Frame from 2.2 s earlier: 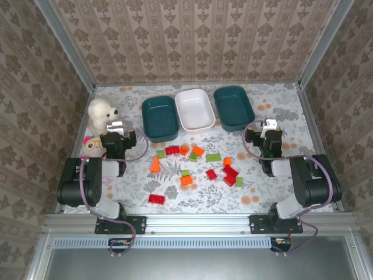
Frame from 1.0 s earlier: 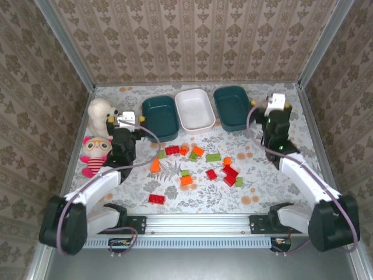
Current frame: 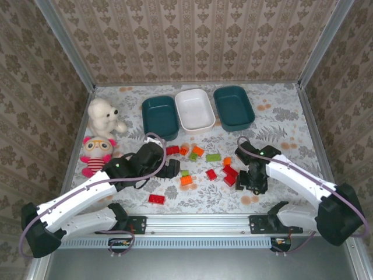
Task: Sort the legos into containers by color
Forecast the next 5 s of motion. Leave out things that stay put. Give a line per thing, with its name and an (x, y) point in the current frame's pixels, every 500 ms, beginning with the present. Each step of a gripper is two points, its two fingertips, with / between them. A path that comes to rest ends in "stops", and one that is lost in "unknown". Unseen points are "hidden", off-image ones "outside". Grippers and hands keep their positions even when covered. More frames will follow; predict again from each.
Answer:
small green lego brick: hidden (239, 181) (239, 181) (240, 181) (237, 150) (231, 114) (231, 116) hidden (231, 116) stops
orange sloped lego brick: hidden hidden hidden hidden hidden (155, 164) (155, 164) (155, 164) (155, 164) (155, 164) (153, 150)
robot's left gripper: (154, 161)/(175, 164) (152, 161)/(173, 164) (152, 161)/(173, 163) (156, 161)/(176, 164) (160, 145)/(180, 144) (160, 129)/(179, 124) (156, 134)/(175, 128) (143, 158)/(160, 153) (145, 164)/(158, 162) (150, 164)/(157, 163) (149, 149)/(154, 148)
robot's right gripper: (241, 190)/(254, 192) (233, 186)/(243, 188) (235, 185)/(244, 186) (237, 181)/(242, 182) (233, 134)/(238, 134) (231, 114)/(234, 115) (227, 111)/(238, 113) (208, 108)/(222, 110) (207, 151)/(219, 151) (206, 151)/(218, 152) (205, 146)/(217, 146)

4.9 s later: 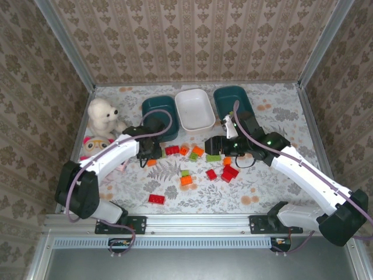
orange sloped lego brick: (152, 158) (157, 117) (158, 120) (161, 122) hidden hidden (161, 123) stops
small red lego brick: (227, 177) (227, 177) (227, 177) (227, 177) (227, 177) (227, 177) (227, 177) hidden hidden (194, 117) (194, 118)
robot's left gripper: (149, 156)/(154, 156) (154, 115)/(158, 114) (156, 119)/(160, 119) (155, 121)/(165, 119) (152, 112)/(167, 108) (151, 149)/(165, 147) (150, 151)/(164, 148) (148, 146)/(162, 141) (149, 137)/(163, 131) (146, 140)/(161, 135) (145, 150)/(159, 146)
robot's right gripper: (205, 148)/(218, 149) (201, 137)/(213, 138) (203, 128)/(216, 131) (213, 141)/(227, 145) (225, 169)/(240, 176) (220, 173)/(234, 181) (222, 175)/(230, 180) (206, 134)/(214, 137) (190, 113)/(197, 115) (188, 116)/(199, 119) (189, 97)/(201, 100)

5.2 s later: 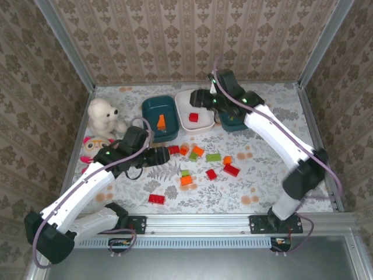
small orange lego brick: (227, 161) (227, 161) (227, 161) (227, 161) (227, 161) hidden hidden (164, 126) (167, 131) hidden hidden
robot's left gripper: (152, 158)/(167, 156) (189, 161)/(203, 162) (219, 155)/(233, 155) (217, 164)/(230, 163) (220, 163)/(230, 162) (222, 159)/(228, 159) (192, 118)/(198, 117) (161, 125)/(166, 124) (164, 133)/(170, 132) (161, 132)/(172, 129) (129, 134)/(144, 126)
robot's right gripper: (193, 99)/(207, 102) (225, 145)/(239, 147) (260, 147)/(276, 151) (264, 151)/(280, 155) (263, 151)/(280, 156) (260, 151)/(276, 155) (247, 146)/(263, 149) (224, 144)/(239, 145) (222, 143)/(238, 145) (220, 144)/(236, 146) (174, 158)/(189, 153)

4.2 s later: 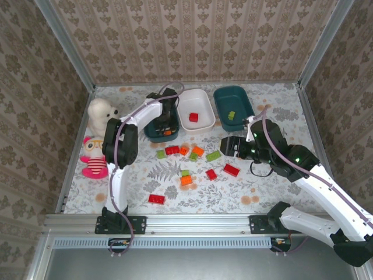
small green lego brick: (161, 154) hidden hidden hidden hidden hidden hidden hidden hidden (230, 123) (230, 123)
robot's left gripper: (163, 133)/(171, 131) (155, 121)/(169, 117) (115, 157)/(129, 148) (106, 174)/(119, 163) (108, 174)/(121, 164) (110, 172)/(123, 162) (125, 171)/(138, 163) (156, 147)/(169, 142) (167, 139)/(181, 135) (172, 139)/(186, 136) (198, 145)/(213, 150)
robot's right gripper: (222, 144)/(237, 145) (210, 147)/(225, 146) (161, 163)/(176, 159) (153, 161)/(168, 159) (156, 157)/(167, 156) (159, 156)/(165, 155) (165, 156)/(171, 155) (222, 112)/(228, 114) (231, 122)/(237, 123) (227, 123)/(236, 124) (233, 104)/(249, 109)

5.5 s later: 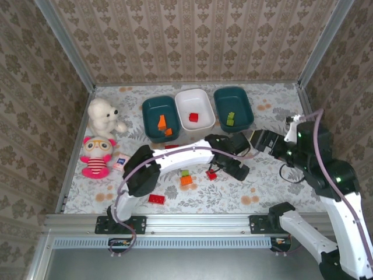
small green lego brick: (185, 173) (185, 173) (185, 173) (185, 173) (185, 173) (185, 173) (185, 173) (185, 173) (185, 173) (185, 173) (196, 161)
robot's left gripper: (222, 164)/(240, 175) (220, 165)/(238, 176) (224, 167)/(235, 173) (213, 138)/(225, 142) (191, 115)/(202, 116) (189, 122)/(199, 121) (189, 127)/(201, 125) (189, 122)/(205, 119) (148, 119)/(165, 110) (133, 169)/(147, 163) (136, 174)/(149, 169)
robot's right gripper: (253, 135)/(272, 143) (254, 142)/(273, 149) (255, 144)/(273, 151) (252, 143)/(270, 150) (242, 139)/(260, 147) (234, 129)/(250, 138) (234, 129)/(250, 138) (232, 130)/(249, 138) (191, 165)/(207, 162) (177, 174)/(193, 171) (180, 174)/(190, 172)

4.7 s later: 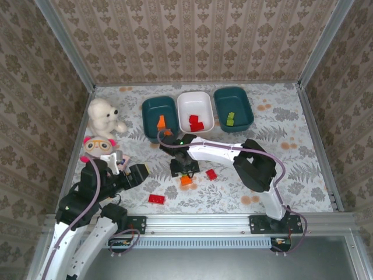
small green lego brick: (185, 173) (203, 153) (222, 134) (236, 118) (238, 120) (238, 120) hidden (237, 119) stops
robot's left gripper: (135, 174)/(148, 168) (138, 174)/(150, 168) (144, 167)/(157, 161) (163, 154)/(177, 149) (171, 148)/(186, 144) (167, 149)/(182, 146) (168, 152)/(184, 152) (188, 166)/(205, 168) (200, 177)/(216, 173) (205, 180)/(216, 176) (208, 169)/(214, 167)
robot's right gripper: (178, 174)/(192, 172) (182, 174)/(189, 172) (191, 151)/(198, 150) (235, 115)/(241, 117) (238, 117)/(243, 119) (233, 116)/(244, 120) (227, 101)/(241, 104) (230, 148)/(245, 149) (236, 157)/(250, 157) stops

